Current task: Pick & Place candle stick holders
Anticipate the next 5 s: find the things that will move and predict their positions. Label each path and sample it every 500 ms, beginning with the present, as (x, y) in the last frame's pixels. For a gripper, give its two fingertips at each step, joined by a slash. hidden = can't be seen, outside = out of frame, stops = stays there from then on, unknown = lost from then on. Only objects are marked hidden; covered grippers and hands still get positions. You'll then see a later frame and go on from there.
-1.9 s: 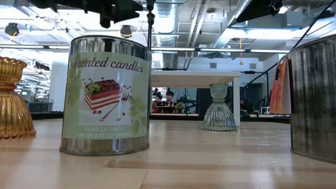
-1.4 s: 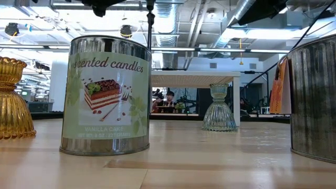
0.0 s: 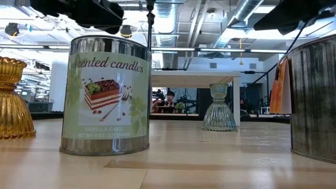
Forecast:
silver tin with orange label: (328, 98) (328, 98) (328, 98) (328, 98) (328, 98) (328, 98) (316, 99) (288, 101) (256, 103) (250, 104) (250, 104)
left gripper: (121, 21)/(117, 32) (104, 32)/(101, 40) (94, 37)/(93, 45) (93, 36)/(92, 44) (91, 27)/(91, 41) (91, 24)/(91, 39) (91, 23)/(92, 39) (92, 22)/(92, 39) (92, 22)/(92, 38) (92, 22)/(93, 38) (96, 24)/(95, 39)
right gripper: (254, 27)/(256, 29) (248, 28)/(250, 31) (252, 29)/(255, 32) (291, 43)/(294, 46) outside outside outside outside (261, 92)/(264, 95) (292, 43)/(295, 47) (309, 33)/(312, 36)

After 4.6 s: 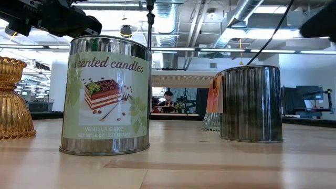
silver tin with orange label: (250, 104) (250, 104) (250, 104) (250, 104) (250, 104) (250, 104) (250, 104) (242, 104) (238, 103) (233, 103) (232, 103)
left gripper: (92, 22)/(93, 38) (97, 25)/(96, 39) (98, 33)/(97, 41) (97, 38)/(96, 44) (97, 40)/(96, 45) (97, 40)/(96, 45) (97, 40)/(96, 45) (97, 40)/(96, 45) (97, 42)/(96, 46) (96, 48)/(94, 52) (93, 63)/(91, 65)
right gripper: (300, 30)/(303, 35) (311, 33)/(314, 37) outside outside (327, 91)/(330, 94) (292, 101)/(295, 104) (278, 111)/(279, 115) (266, 111)/(268, 115) (257, 104)/(260, 106) (247, 98)/(251, 100) (247, 99)/(251, 101)

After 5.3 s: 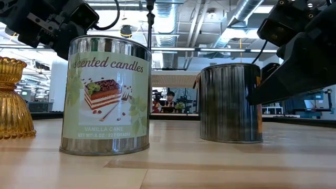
silver tin with orange label: (230, 103) (234, 102) (234, 102) (225, 102) (220, 102) (216, 102) (215, 102) stops
candle tin with green cake label: (106, 96) (106, 96) (106, 96) (106, 96) (106, 96) (106, 96) (106, 96) (106, 96) (109, 95) (113, 95) (113, 95)
left gripper: (91, 72)/(89, 74) (93, 70)/(90, 72) (94, 69)/(92, 71) (96, 69)/(93, 71) (103, 76)/(99, 78) (111, 84)/(108, 86) (126, 82)/(125, 84) (140, 81)/(148, 81) (149, 88)/(172, 86) (153, 89)/(181, 90) (154, 86)/(182, 87)
right gripper: (248, 100)/(251, 101) (262, 102)/(263, 104) (262, 102)/(263, 104) (251, 96)/(253, 104) (245, 99)/(247, 106) (241, 103)/(243, 108) (240, 103)/(242, 108) (239, 100)/(241, 108) (239, 97)/(241, 107) (238, 95)/(240, 106) (235, 94)/(239, 105)

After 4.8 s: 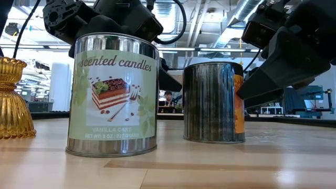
silver tin with orange label: (214, 102) (212, 103) (213, 103) (213, 103) (209, 101) (204, 97) (203, 95) (203, 93) (202, 91) stops
left gripper: (154, 87)/(182, 88) (153, 85)/(182, 86) (153, 82)/(183, 85) (152, 82)/(182, 84) (150, 83)/(180, 84) (153, 81)/(182, 84) (169, 86)/(177, 88) (172, 92)/(174, 93) (169, 92)/(171, 93) (164, 79)/(167, 80) (165, 66)/(168, 68)
right gripper: (237, 93)/(240, 105) (233, 94)/(237, 105) (229, 86)/(236, 102) (220, 83)/(234, 103) (215, 92)/(230, 111) (213, 89)/(227, 107) (213, 88)/(226, 105) (215, 87)/(228, 105) (215, 85)/(228, 104) (214, 84)/(227, 104) (215, 90)/(227, 106)

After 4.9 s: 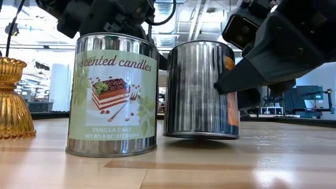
silver tin with orange label: (202, 90) (196, 99) (187, 101) (187, 101) (187, 101) (187, 101) (187, 101) (187, 101) (186, 101) (194, 101) (204, 93)
left gripper: (165, 66)/(168, 68) (165, 67)/(168, 68) (165, 67)/(168, 69) (164, 61)/(165, 63) (162, 55)/(162, 58) (161, 49)/(160, 52) (155, 51)/(154, 54) (150, 52)/(149, 55) (147, 54)/(146, 56) stops
right gripper: (215, 88)/(228, 105) (213, 102)/(222, 114) (212, 132)/(214, 130) (209, 101)/(212, 100) (207, 70)/(209, 71) (204, 39)/(207, 41) (204, 55)/(207, 57) (205, 72)/(207, 74) (203, 83)/(206, 85) (207, 84)/(210, 85) (214, 77)/(216, 79)

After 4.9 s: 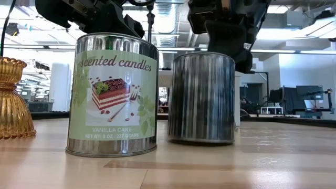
silver tin with orange label: (202, 98) (213, 76) (207, 43) (198, 41) (189, 39) (183, 47) (181, 58) (180, 62) (178, 64) stops
left gripper: (147, 54)/(146, 56) (147, 54)/(146, 56) (147, 54)/(146, 56) (141, 55)/(140, 58) (136, 57)/(135, 60) (132, 57)/(132, 59) stops
right gripper: (213, 81)/(215, 82) (220, 62)/(223, 63) (218, 35)/(220, 36) (207, 32)/(209, 33) (197, 30)/(199, 31) (190, 38)/(192, 39) (188, 48)/(190, 49) (187, 52)/(189, 53) (185, 55)/(188, 56) (184, 54)/(189, 55) (192, 33)/(196, 34)

